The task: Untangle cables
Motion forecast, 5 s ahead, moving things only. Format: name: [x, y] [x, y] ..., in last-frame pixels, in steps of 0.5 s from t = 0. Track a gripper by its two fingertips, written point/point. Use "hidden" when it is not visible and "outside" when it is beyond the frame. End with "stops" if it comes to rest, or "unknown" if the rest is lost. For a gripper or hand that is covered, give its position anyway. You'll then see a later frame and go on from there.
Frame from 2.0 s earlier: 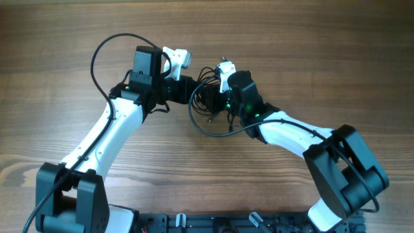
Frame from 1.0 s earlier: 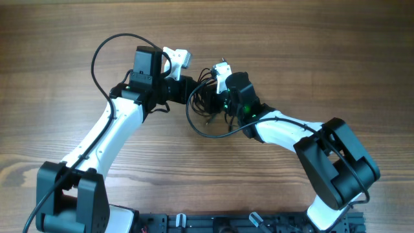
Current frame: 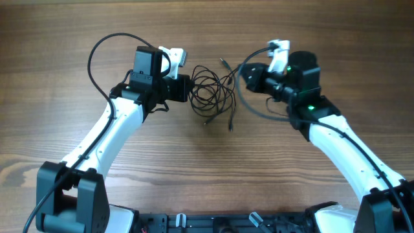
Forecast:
thin black cable: [213, 95] [214, 94] [201, 86] [188, 88] [189, 102] [185, 102] [187, 102] [192, 82] [195, 105] [195, 120] [194, 120]
thick black cable bundle: [210, 92] [211, 91] [198, 83] [185, 89] [186, 105] [182, 106] [183, 106] [188, 83] [192, 108] [192, 124] [190, 124]
robot's left gripper: [192, 84]/[192, 84] [193, 84]/[193, 84] [182, 60]/[182, 60] [175, 83]/[176, 83] [148, 123]/[174, 112] [168, 100]/[183, 96] [188, 108]/[188, 108] outside [183, 84]/[183, 84] [183, 83]/[184, 83] [146, 87]/[179, 77]
robot's right gripper: [240, 67]/[241, 67] [252, 74]/[270, 83] [242, 71]/[247, 72] [241, 75]/[245, 77] [243, 85]/[251, 89] [253, 94]/[267, 102] [254, 99]/[263, 104] [228, 78]/[241, 83] [234, 87]/[250, 97] [221, 104]/[236, 109] [208, 113]/[233, 118]

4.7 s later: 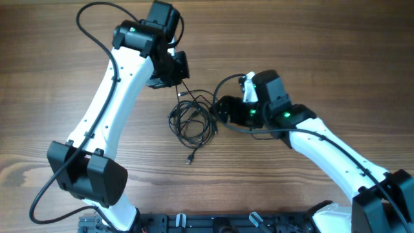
thin black cable: [195, 120] [194, 120] [193, 121] [193, 121] [193, 121] [193, 119] [194, 116] [197, 104] [199, 97] [221, 87] [224, 87]
thick black cable bundle: [192, 124] [189, 124] [186, 124] [186, 125] [187, 126] [188, 125] [188, 123] [191, 116] [191, 121] [213, 115] [214, 114]
robot's left gripper: [178, 81]/[178, 81] [130, 82]/[162, 69] [153, 83]/[154, 82] [165, 104]/[173, 99] [175, 109]/[181, 106] [175, 110]/[181, 107] [176, 106]/[176, 106] [175, 106]/[175, 106] [174, 106]/[174, 106] [168, 110]/[182, 103] [194, 124]/[206, 119]
robot's right gripper: [210, 110]/[230, 115] [211, 116]/[229, 117] [208, 103]/[211, 103] [196, 97]/[210, 100] [190, 101]/[195, 103] [189, 100]/[195, 102] [192, 94]/[193, 94] [192, 65]/[192, 65] [211, 32]/[211, 32] [242, 14]/[243, 14] [250, 11]/[251, 10]

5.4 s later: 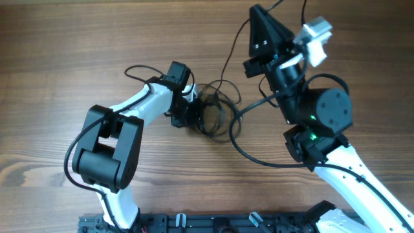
thin black cable: [226, 87] [232, 65] [226, 87] [207, 104] [197, 108] [198, 107] [202, 107] stops
thick black cable bundle: [215, 113] [201, 93] [190, 95] [186, 95] [182, 96] stops
robot's left gripper: [202, 123]/[203, 123] [186, 104]/[186, 104] [165, 102]/[179, 97] [159, 103]/[173, 97] [138, 99]/[157, 88] [137, 99]/[158, 87] [137, 99]/[158, 87] [149, 94]/[155, 91] [149, 96]/[166, 88] [135, 97]/[153, 87] [134, 98]/[154, 86]
robot's right gripper: [255, 7]/[255, 7] outside [265, 32]/[265, 32] [235, 91]/[235, 91] [212, 99]/[224, 103] [213, 74]/[219, 94] [248, 99]/[267, 120] [253, 90]/[255, 91] [205, 91]/[218, 92] [177, 111]/[192, 111] [180, 132]/[180, 132]

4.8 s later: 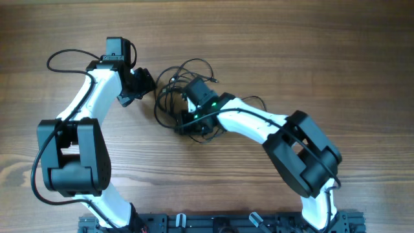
thin black cable: [207, 107] [203, 105] [204, 99] [204, 92] [198, 81] [200, 86] [202, 86] [205, 85] [207, 78] [224, 69] [240, 66]
thick black cable bundle: [182, 96] [182, 95] [184, 95] [187, 91] [188, 85] [184, 85] [190, 86] [194, 87] [191, 84] [188, 80] [186, 80]
robot's left gripper: [135, 97]/[153, 87] [144, 95]/[164, 85] [156, 92]/[169, 85] [173, 91]/[176, 90] [166, 90]/[166, 90] [143, 94]/[159, 84] [165, 88]/[173, 84] [178, 90]/[181, 89] [173, 93]/[174, 93] [170, 92]/[171, 91] [167, 91]/[168, 91]
robot's right gripper: [176, 131]/[184, 132] [180, 114]/[180, 114] [171, 83]/[171, 83] [184, 71]/[184, 71] [191, 53]/[191, 53] [211, 63]/[211, 63] [209, 64]/[209, 64] [208, 61]/[209, 61] [208, 60]/[208, 60] [243, 36]/[243, 36] [282, 20]/[282, 20]

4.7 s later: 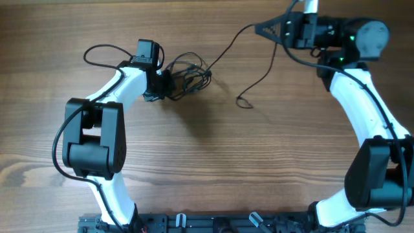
thin black cable: [236, 65] [243, 67] [250, 69] [254, 75] [248, 95] [257, 107] [257, 107] [257, 107] [257, 107] [257, 107] [245, 97]
robot's left gripper: [168, 92]/[169, 91] [166, 91]/[167, 91] [155, 91]/[156, 90] [154, 91]/[155, 90] [153, 91]/[155, 90] [153, 91]/[155, 90] [153, 90]/[155, 89] [153, 90]/[157, 89] [157, 90]/[161, 88] stops
robot's right gripper: [257, 30]/[257, 30] [295, 17]/[295, 17] [299, 26]/[299, 26] [287, 35]/[287, 35] [290, 81]/[290, 81] [294, 99]/[313, 115] [287, 93]/[304, 103] [210, 66]/[224, 72] [198, 75]/[208, 84] [199, 80]/[201, 83] [186, 67]/[186, 67]

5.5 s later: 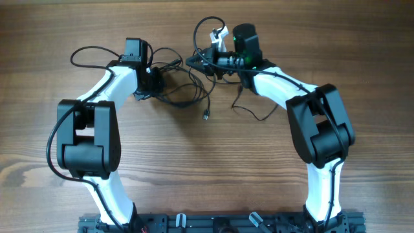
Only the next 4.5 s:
thin black cable: [239, 89] [257, 99] [269, 107] [270, 108] [271, 109] [271, 115] [270, 127] [286, 125] [314, 112] [336, 102]
robot's right gripper: [187, 62]/[187, 62] [213, 77]/[213, 77] [259, 99]/[262, 101] [261, 102]/[273, 104] [242, 102]/[261, 94] [238, 124]/[251, 102] [255, 116]/[256, 114] [299, 53]/[300, 53] [378, 67]/[379, 67] [345, 73]/[375, 82]

